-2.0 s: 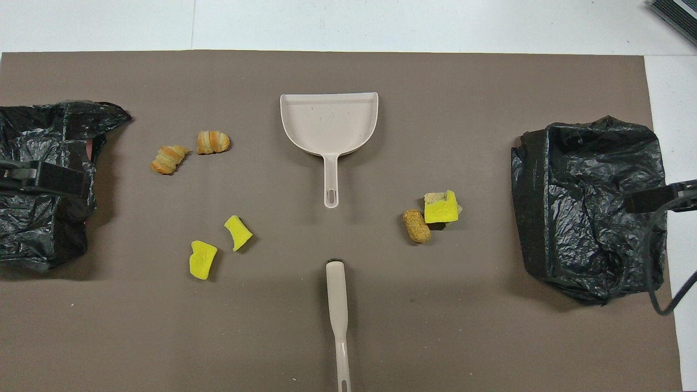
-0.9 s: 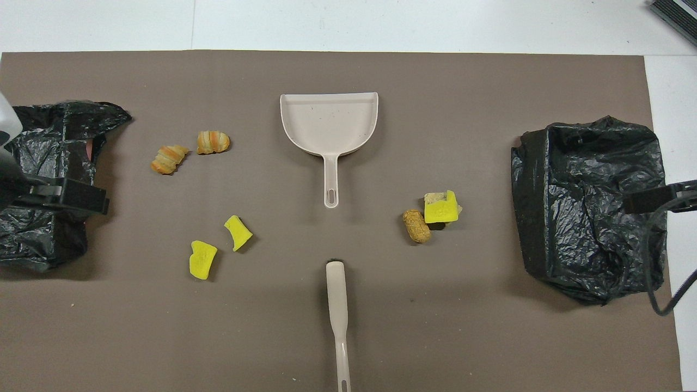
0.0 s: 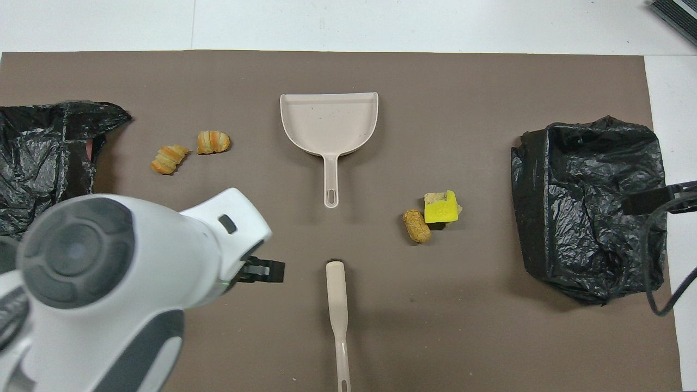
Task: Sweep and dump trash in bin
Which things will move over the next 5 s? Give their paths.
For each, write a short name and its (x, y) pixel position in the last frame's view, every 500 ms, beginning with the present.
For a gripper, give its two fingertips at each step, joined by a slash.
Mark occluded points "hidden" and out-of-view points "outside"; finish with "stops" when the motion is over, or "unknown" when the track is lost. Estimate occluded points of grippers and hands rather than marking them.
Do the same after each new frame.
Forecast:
beige hand brush: (339, 324) (339, 324) (339, 324) (339, 324) (335, 324) (305, 294) (243, 220) (186, 158) (147, 127) (139, 127) (148, 151)
robot's left gripper: (265, 268)/(209, 263) (327, 325)/(277, 321) (355, 358)/(311, 355) (359, 357)/(320, 354) (344, 364)/(332, 364) (318, 338)/(306, 338) (243, 249)/(231, 247) (181, 188)/(170, 184) (120, 157)/(109, 150) (110, 153)/(101, 145) (121, 176)/(113, 167)
robot's right gripper: (689, 199)/(628, 206) (687, 204)/(627, 211) (687, 206)/(627, 214) (686, 207)/(626, 214) (687, 210)/(627, 217) (667, 210)/(608, 217) (515, 183)/(462, 186) (403, 183)/(358, 179) (358, 178)/(318, 178) (351, 178)/(311, 182) (342, 180)/(326, 182)

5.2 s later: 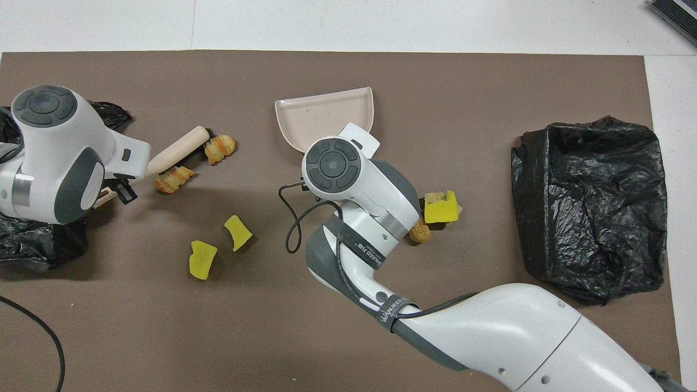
beige dustpan: (327, 130) (320, 134) (330, 182) (326, 209) (312, 217) (309, 219) (308, 218) (306, 216) (301, 213) stops
beige hand brush: (154, 164) (186, 203) (168, 219) (142, 247) (166, 275) (220, 267) (243, 241) (234, 214) (205, 164) (214, 188) (230, 227)
striped croissant piece: (174, 179) (201, 224) (206, 228) (206, 226) (206, 226) (233, 211) (271, 193) (296, 187) (297, 183) (300, 188) (303, 194)
striped croissant piece: (220, 148) (247, 163) (249, 164) (249, 164) (249, 164) (249, 164) (249, 164) (249, 164) (249, 164) (261, 184) (276, 209)
small yellow sponge piece: (237, 232) (237, 232) (237, 232) (237, 232) (237, 232) (265, 216) (300, 200) (319, 199) (317, 199) (318, 203) (320, 207)
notched yellow sponge piece: (202, 259) (202, 259) (202, 261) (202, 261) (205, 260) (235, 241) (275, 223) (304, 219) (301, 216) (301, 220) (301, 226)
robot's left gripper: (125, 190)/(118, 181) (155, 231)/(148, 223) (142, 248)/(132, 240) (131, 280)/(117, 279) (184, 317)/(171, 322) (243, 288)/(233, 294) (288, 289)/(276, 290) (239, 255)/(227, 254) (195, 199)/(184, 196) (195, 205)/(186, 200) (211, 261)/(202, 254)
robot's right gripper: (343, 179)/(329, 181) (365, 174)/(354, 182) (389, 202)/(384, 216) (383, 208)/(382, 222) (370, 216)/(369, 230) (370, 217)/(368, 231) (370, 217)/(368, 231) (369, 219)/(367, 232) (362, 225)/(357, 238) stops

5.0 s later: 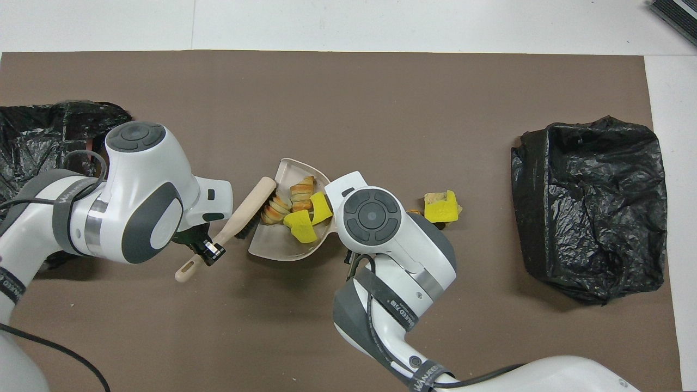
beige dustpan: (301, 212) (301, 212) (302, 211) (342, 185) (435, 169) (558, 184) (635, 204) (652, 217) (661, 223) (669, 228) (670, 226)
beige hand brush: (230, 226) (232, 239) (209, 243) (249, 273) (309, 316) (324, 334) stops
striped croissant piece: (303, 194) (300, 196) (300, 196) (339, 169) (426, 155) (542, 170) (613, 186) (604, 199) (593, 208) (588, 214) (588, 213)
striped croissant piece: (276, 209) (281, 215) (278, 212) (315, 187) (399, 174) (517, 191) (589, 211) (571, 215) (561, 216) stops
small yellow sponge piece: (320, 207) (320, 207) (321, 207) (362, 179) (454, 164) (573, 178) (649, 191) (640, 198) (622, 201) (607, 208) (586, 229)
notched yellow sponge piece: (301, 225) (305, 230) (305, 229) (345, 203) (435, 191) (557, 206) (638, 221) (646, 227) (643, 229) (628, 235) (600, 251)
robot's left gripper: (210, 259)/(201, 253) (213, 273)/(202, 268) (206, 279)/(193, 277) (252, 304)/(238, 306) (320, 355)/(308, 357) (333, 378)/(322, 380) (333, 381)/(322, 383) (333, 380)/(321, 382) (335, 336)/(302, 339) (274, 259)/(226, 256) (191, 207)/(133, 201)
robot's right gripper: (362, 225)/(357, 238) (362, 225)/(358, 238) (363, 224)/(359, 237) (405, 195)/(401, 209) (512, 179)/(508, 195) (647, 190)/(645, 206) outside outside outside outside outside

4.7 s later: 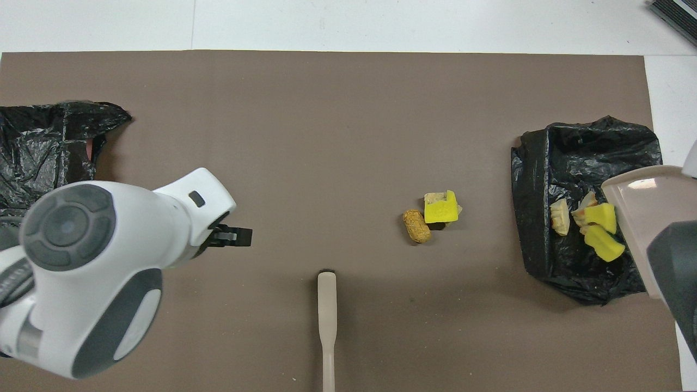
beige dustpan: (669, 231) (671, 223) (603, 203) (509, 176) (407, 166) (359, 153) (328, 147) (322, 150) stops
small yellow sponge piece: (600, 217) (576, 237) hidden (574, 245) stops
notched yellow sponge piece: (602, 243) (598, 257) stops
robot's left gripper: (236, 234)/(184, 230) (152, 191)/(90, 185) (81, 180)/(11, 173) (66, 186)/outside (56, 201)/outside (56, 202)/outside (56, 202)/outside (56, 202)/outside (56, 202)/outside (83, 181)/(14, 174) (225, 170)/(171, 164)
robot's right gripper: outside outside outside (577, 228)/(561, 240) (434, 228)/(417, 231) (347, 207)/(331, 207) (332, 201)/(318, 200) (329, 203)/(308, 202) (338, 229)/(293, 231) (355, 321)/(306, 327) (356, 350)/(311, 358)

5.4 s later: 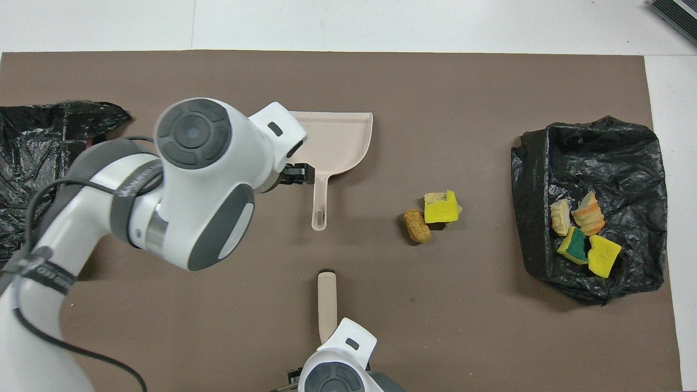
beige dustpan: (322, 150) (322, 150) (322, 150) (323, 148) (320, 157) (317, 187) (324, 215) (332, 239) (332, 244) (326, 247) (320, 249)
beige hand brush: (327, 334) (327, 334) (327, 334) (335, 335) (363, 327) (435, 287) (493, 243) (490, 240) (426, 250) (386, 249) (425, 254)
square yellow sponge piece: (441, 209) (441, 209) (441, 209) (441, 209) (441, 209) (441, 209) (441, 209) (441, 209) (378, 217) (329, 225) (314, 226)
brown nugget: (416, 225) (416, 225) (416, 225) (416, 225) (416, 225) (416, 225) (416, 225) (416, 225) (388, 245) (372, 262) (369, 267)
pale bread chunk: (443, 204) (443, 204) (443, 204) (443, 204) (443, 204) (443, 204) (443, 204) (443, 204) (391, 210) (357, 218) (358, 220)
robot's left gripper: (301, 178)/(254, 176) (335, 187)/(293, 188) (339, 200)/(301, 200) (324, 200)/(311, 199) (294, 211)/(281, 205) (265, 220)/(258, 208) (261, 239)/(257, 226) (269, 259)/(266, 246) (268, 266)/(265, 252) (265, 263)/(263, 249) (255, 256)/(255, 242)
robot's right gripper: (350, 360)/(308, 370) (352, 362)/(312, 372) (340, 366)/(321, 371) (338, 371)/(327, 374) (378, 363)/(366, 366) (444, 319)/(431, 320) (517, 260)/(505, 263) (507, 260)/(495, 263) (440, 270)/(429, 274) (389, 277)/(378, 280) (447, 287)/(434, 290)

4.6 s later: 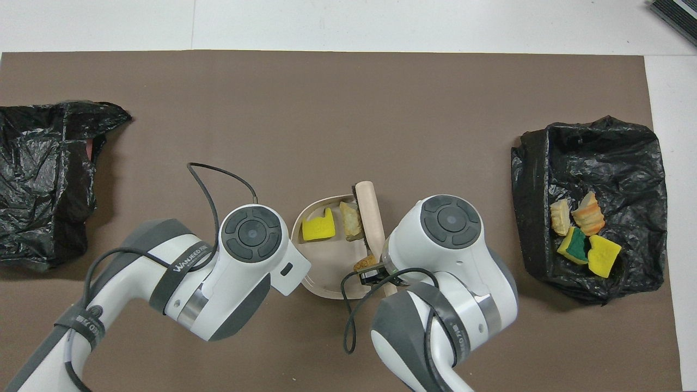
beige dustpan: (325, 247) (319, 249) (319, 249) (319, 249) (316, 248) (311, 248) (289, 242) (244, 233) (105, 205) (9, 203) hidden
beige hand brush: (379, 248) (440, 256) (426, 260) (371, 269) (348, 269) (358, 272) (366, 284) (356, 301) (344, 315) (341, 320) (342, 320)
square yellow sponge piece: (319, 226) (313, 225) (313, 225) (305, 233) (299, 239) (296, 242) (273, 235) (226, 226) (89, 208) hidden hidden
brown nugget: (369, 266) (369, 267) (369, 267) (342, 277) (329, 275) (323, 274) (300, 269) (254, 262) (125, 238) (14, 238) hidden
pale bread chunk: (351, 220) (360, 220) (362, 220) (333, 227) (316, 229) (320, 228) (300, 222) (256, 212) (117, 186) (10, 187) hidden
robot's left gripper: (261, 259)/(260, 246) (253, 255)/(253, 241) (252, 255)/(252, 241) (252, 255)/(252, 241) (252, 255)/(252, 241) (245, 251)/(245, 237) (231, 244)/(233, 230) (161, 232)/(164, 217) (13, 223)/(14, 206) outside outside
robot's right gripper: (391, 276)/(380, 279) (458, 294)/(444, 297) (441, 285)/(430, 289) (381, 296)/(370, 299) (357, 300)/(345, 303) (373, 299)/(362, 303) (395, 304)/(382, 306) (363, 334)/(350, 335) (352, 345)/(340, 346) (348, 349)/(336, 349) (360, 337)/(322, 339)

